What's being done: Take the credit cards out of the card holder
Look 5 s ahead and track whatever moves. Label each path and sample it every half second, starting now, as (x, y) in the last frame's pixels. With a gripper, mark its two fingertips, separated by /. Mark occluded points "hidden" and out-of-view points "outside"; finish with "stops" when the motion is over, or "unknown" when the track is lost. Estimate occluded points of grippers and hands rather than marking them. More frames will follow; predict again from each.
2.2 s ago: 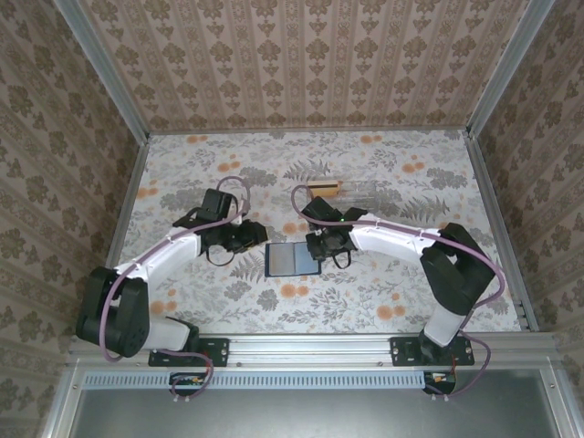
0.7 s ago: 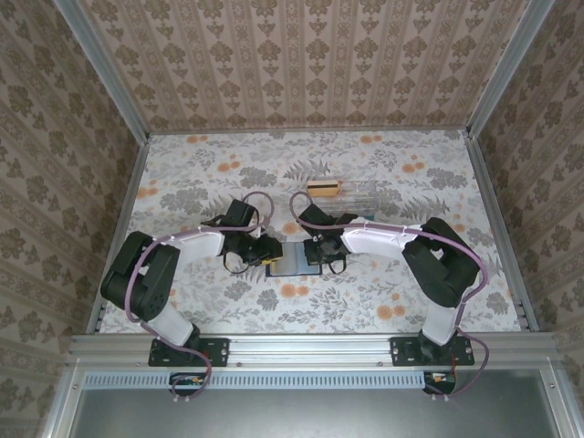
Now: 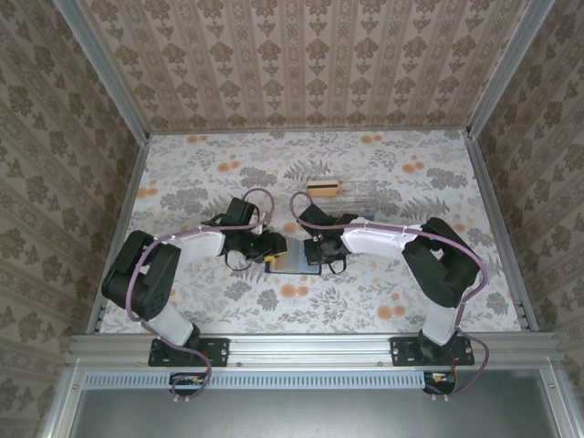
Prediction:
orange credit card: hidden (295, 255) (293, 256) (293, 256) (293, 257) (292, 257) (293, 257) (300, 254) (292, 254) (282, 256) (278, 260)
robot's left gripper: (279, 255)/(287, 251) (286, 253)/(295, 248) (282, 250)/(292, 246) (272, 248)/(278, 246) (280, 256)/(282, 256) (280, 260)/(281, 260) (279, 260)/(279, 260) (278, 261)/(278, 261) (276, 257)/(279, 256) (274, 255)/(279, 254) (262, 264)/(262, 264)
robot's right gripper: (315, 258)/(317, 258) (315, 258)/(317, 258) (316, 257)/(321, 257) (317, 245)/(326, 245) (299, 249)/(305, 250) (302, 256)/(307, 257) (303, 255)/(303, 255) (312, 254)/(312, 254) (301, 253)/(302, 253) (289, 254)/(289, 254) (287, 257)/(288, 257)

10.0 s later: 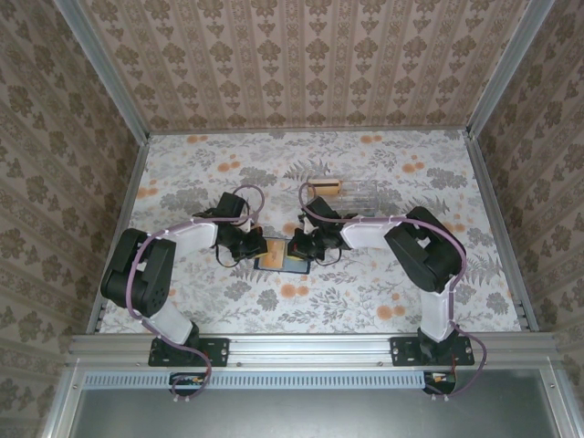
orange credit card: (273, 254) (272, 254) (272, 254) (272, 254) (272, 254) (277, 254) (278, 254) (282, 254) (294, 255) (306, 242) (313, 209)
robot's left gripper: (265, 252)/(265, 252) (262, 253)/(265, 252) (261, 253)/(262, 253) (261, 257)/(261, 257) (260, 257)/(261, 257) (260, 257)/(260, 257) (261, 257)/(261, 257) (261, 257)/(261, 257) (261, 257)/(261, 257) (260, 255)/(260, 255) (241, 229)/(262, 218)
robot's right gripper: (289, 255)/(289, 255) (288, 254)/(289, 254) (279, 252)/(283, 254) (280, 255)/(285, 257) (282, 256)/(283, 256) (287, 255)/(290, 256) (285, 255)/(288, 256) (289, 256)/(290, 256) (303, 255)/(304, 255) (310, 242)/(310, 242) (323, 211)/(324, 211)

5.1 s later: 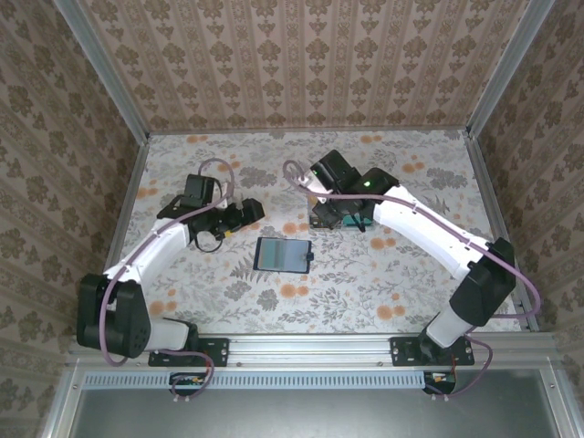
orange credit card: (315, 203) hidden hidden hidden hidden hidden hidden hidden (324, 186) stops
robot's left gripper: (238, 227)/(262, 215) (234, 223)/(257, 211) (226, 221)/(249, 208) (224, 220)/(247, 207) (222, 220)/(245, 206) (222, 220)/(245, 207) (223, 221)/(246, 207) (233, 223)/(248, 214) (252, 243)/(258, 240) (256, 253)/(263, 250) (260, 259)/(267, 255)
robot's right gripper: (325, 208)/(325, 208) (324, 198)/(324, 198) (331, 190)/(331, 190) (326, 191)/(326, 191) (327, 187)/(327, 187) (327, 189)/(327, 183) (326, 186)/(327, 171) (322, 174)/(328, 166) (311, 235)/(312, 235) (305, 262)/(306, 262) (305, 262)/(306, 262)

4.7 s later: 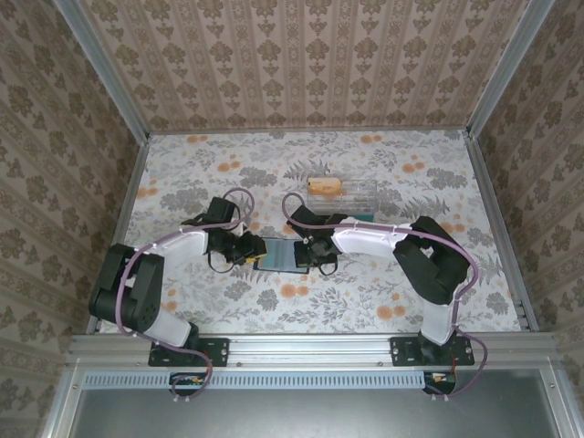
robot's left gripper: (258, 257)/(265, 253) (261, 260)/(268, 257) (266, 258)/(276, 254) (274, 257)/(288, 251) (289, 251)/(302, 246) (281, 245)/(292, 240) (260, 247)/(260, 247) (266, 255)/(266, 255) stops
robot's right gripper: (305, 262)/(306, 262) (305, 262)/(306, 262) (304, 262)/(305, 262) (304, 262)/(305, 262) (317, 257)/(319, 257) (316, 251)/(321, 252) (293, 250)/(296, 251) (286, 254)/(289, 255) (285, 255)/(288, 256) (286, 255)/(286, 255) (294, 254)/(295, 255)

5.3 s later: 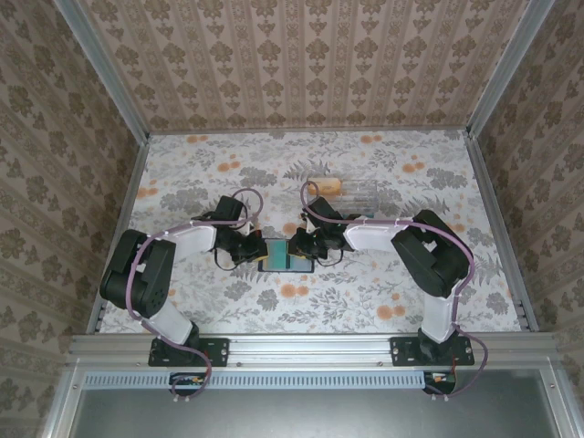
teal credit card: (280, 255) (277, 255) (277, 255) (300, 250) (321, 233) (333, 213) hidden hidden hidden hidden hidden
robot's left gripper: (266, 256)/(266, 256) (267, 256)/(267, 256) (267, 256)/(267, 256) (267, 256)/(267, 256) (260, 251)/(270, 247) (250, 230)/(274, 219) (250, 228)/(273, 219) (249, 231)/(272, 222) stops
robot's right gripper: (290, 252)/(294, 254) (285, 253)/(289, 254) (288, 252)/(289, 252) (312, 249)/(312, 249) (322, 229)/(323, 229) (347, 212)/(347, 211) (359, 223)/(359, 222) (359, 217)/(359, 217) (356, 217)/(356, 216) (357, 217)/(357, 216) (356, 217)/(357, 210)

